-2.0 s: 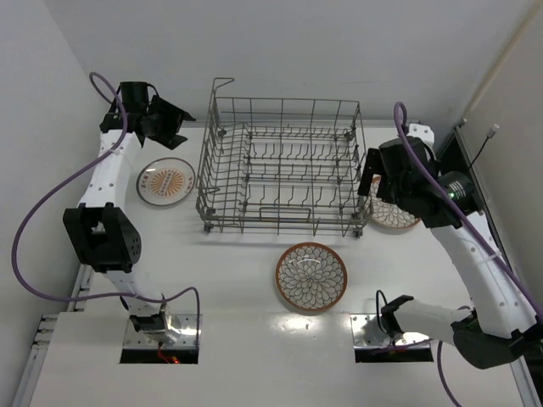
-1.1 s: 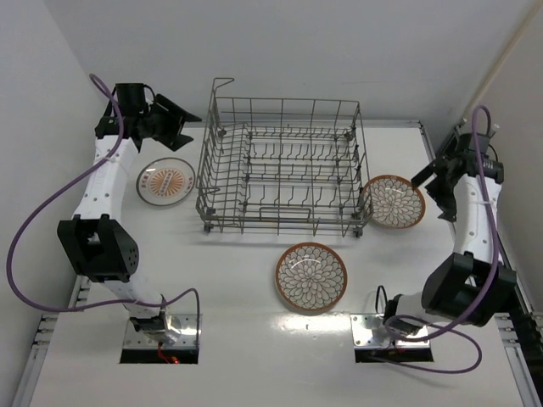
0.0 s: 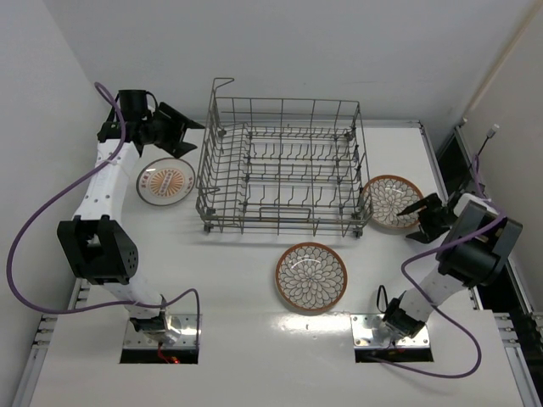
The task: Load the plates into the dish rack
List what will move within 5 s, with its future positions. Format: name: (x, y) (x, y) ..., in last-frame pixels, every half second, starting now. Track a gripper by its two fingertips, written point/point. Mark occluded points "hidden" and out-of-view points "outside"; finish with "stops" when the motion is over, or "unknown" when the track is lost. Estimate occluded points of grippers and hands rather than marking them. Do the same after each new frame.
brown-rimmed floral plate: (393, 202) (391, 198) (424, 170) (415, 152) (373, 158) (364, 162) (352, 161) (350, 158) (350, 159) (346, 170) (344, 171)
robot's right gripper: (399, 216)/(406, 232) (402, 222)/(402, 223) (440, 194)/(440, 194) (440, 165)/(440, 165) (399, 168)/(399, 168) (389, 162)/(389, 162) (379, 151)/(379, 151) (365, 150)/(365, 150) (376, 137)/(376, 137) (364, 150)/(364, 150) (358, 151)/(359, 150)

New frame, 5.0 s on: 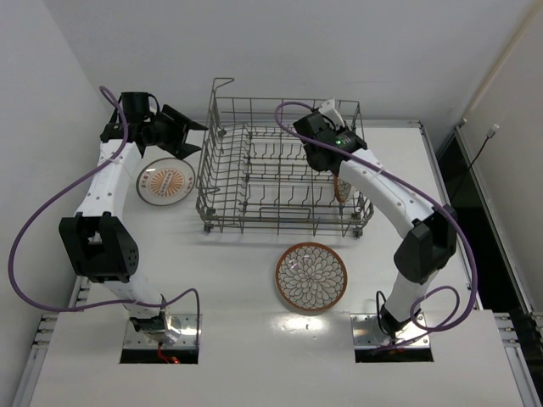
brown-rimmed floral plate: (311, 277) (311, 277) (311, 277) (311, 277) (311, 277) (311, 277) (310, 276) (329, 273) (354, 240) (357, 171) (352, 158)
robot's left gripper: (202, 145)/(206, 130) (202, 145)/(206, 130) (202, 146)/(207, 131) (202, 147)/(207, 132) (204, 152)/(209, 137) (204, 152)/(209, 137) (204, 154)/(209, 139) stops
robot's right gripper: (358, 151)/(359, 151) (347, 161)/(348, 160) (335, 137)/(368, 131) (344, 241)/(376, 245) (334, 275)/(361, 282) (327, 286)/(344, 301) (331, 291)/(332, 292) (350, 286)/(350, 286) (387, 253)/(387, 253) (383, 168)/(384, 168) (368, 145)/(369, 145)

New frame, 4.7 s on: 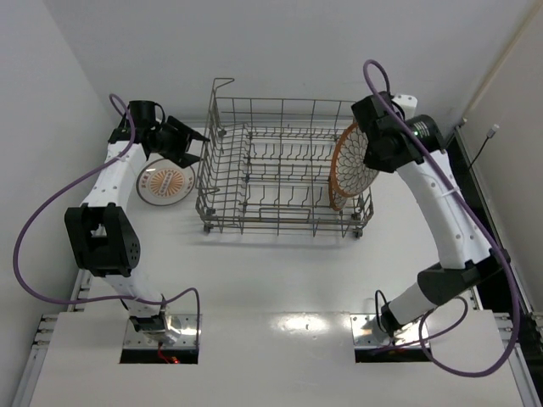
brown-rimmed floral plate: (356, 158) (350, 158) (344, 158) (337, 159) (331, 168) (328, 177) stops
robot's left gripper: (203, 156)/(209, 141) (203, 157)/(208, 142) (203, 157)/(208, 142) (203, 157)/(208, 143) (203, 157)/(208, 142) (203, 157)/(208, 142) (203, 157)/(208, 142) (200, 155)/(206, 140) (169, 140)/(180, 124) (146, 200)/(157, 179) (152, 215)/(161, 193)
robot's right gripper: (381, 163)/(382, 163) (359, 144)/(360, 144) (347, 151)/(347, 151) (350, 150)/(350, 150) (343, 161)/(343, 161) (338, 176)/(339, 176) (332, 179)/(340, 178) (322, 157)/(342, 158) (303, 151)/(329, 152) (293, 163)/(318, 161) (306, 169)/(331, 168)

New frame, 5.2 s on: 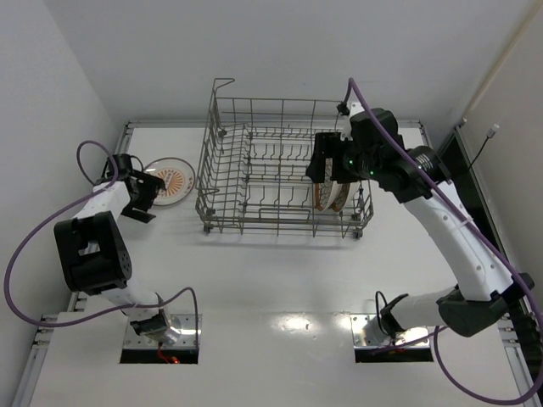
white plate with orange sunburst: (165, 181) (165, 181) (167, 178) (167, 166) (146, 113) (174, 75) (222, 92) (251, 111) (263, 120) (271, 121) (315, 109)
robot's left gripper: (155, 214)/(164, 191) (163, 216)/(168, 194) (172, 201)/(172, 190) (169, 186)/(169, 186) (146, 135)/(146, 134) (160, 92)/(160, 92) (218, 126)/(218, 126) (234, 134)/(234, 133) (242, 137)/(242, 136) (247, 143)/(249, 139) (241, 140)/(247, 123)
robot's right gripper: (309, 171)/(335, 170) (317, 178)/(345, 176) (317, 182)/(347, 180) (314, 179)/(343, 177) (301, 172)/(329, 170) (271, 140)/(287, 147) (291, 116)/(303, 128) (291, 126)/(301, 139) (291, 129)/(295, 134) (297, 130)/(297, 130) (342, 112)/(342, 112)

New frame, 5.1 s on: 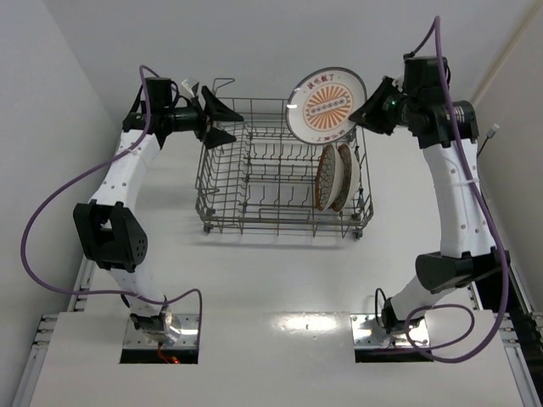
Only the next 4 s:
white plate with orange sunburst: (326, 106) (334, 133) (330, 147) (324, 159) (319, 169) (316, 178) stops
robot's left gripper: (237, 136)/(242, 120) (224, 140)/(232, 124) (211, 140)/(219, 125) (206, 140)/(213, 124) (200, 142)/(207, 126) (199, 142)/(207, 126) (199, 142)/(207, 126) (184, 145)/(193, 129) (160, 137)/(172, 122)
robot's right gripper: (351, 118)/(351, 118) (356, 140)/(356, 140) (346, 150)/(346, 150) (334, 156)/(334, 156) (325, 167)/(325, 167) (317, 176)/(326, 175) (311, 156)/(345, 157) (331, 143)/(368, 147) (323, 167)/(357, 161)

